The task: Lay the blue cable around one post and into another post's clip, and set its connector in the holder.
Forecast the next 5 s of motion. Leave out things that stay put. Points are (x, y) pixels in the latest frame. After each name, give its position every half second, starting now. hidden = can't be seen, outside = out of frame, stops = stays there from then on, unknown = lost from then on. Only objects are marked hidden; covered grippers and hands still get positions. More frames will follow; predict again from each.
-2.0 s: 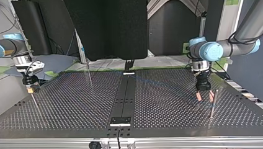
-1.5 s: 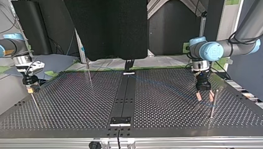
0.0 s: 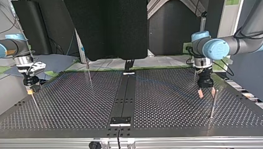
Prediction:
robot's left gripper: (206, 92) (207, 86) (213, 77) (221, 76) (228, 82) (219, 77) (216, 74) (214, 72) stops

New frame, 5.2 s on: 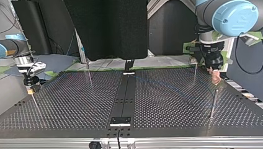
robot's left gripper: (214, 72) (214, 72) (214, 71) (211, 69) (183, 62) (170, 49) (162, 35) (157, 20) (144, 18) (140, 35) (141, 41)

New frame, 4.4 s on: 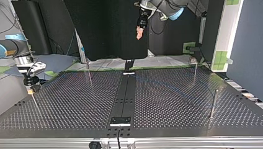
robot's left gripper: (140, 31) (141, 40) (140, 44) (139, 46) (139, 48) (139, 48) (140, 47) stops

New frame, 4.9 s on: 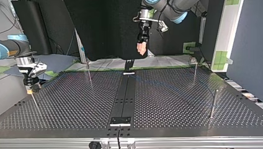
robot's right gripper: (34, 89) (34, 89) (35, 89) (36, 89) (37, 89) (38, 89) (40, 89) (41, 89) (41, 88) (44, 87) (44, 87)

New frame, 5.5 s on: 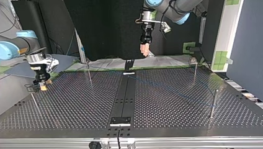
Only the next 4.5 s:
robot's left gripper: (145, 49) (146, 48) (146, 49) (146, 50) (148, 49) (149, 48) (150, 48) (151, 49) (153, 48) (155, 48)
robot's right gripper: (46, 85) (46, 83) (47, 82) (61, 77) (78, 69) (91, 68) (101, 63) (109, 54) (121, 45) (132, 34)

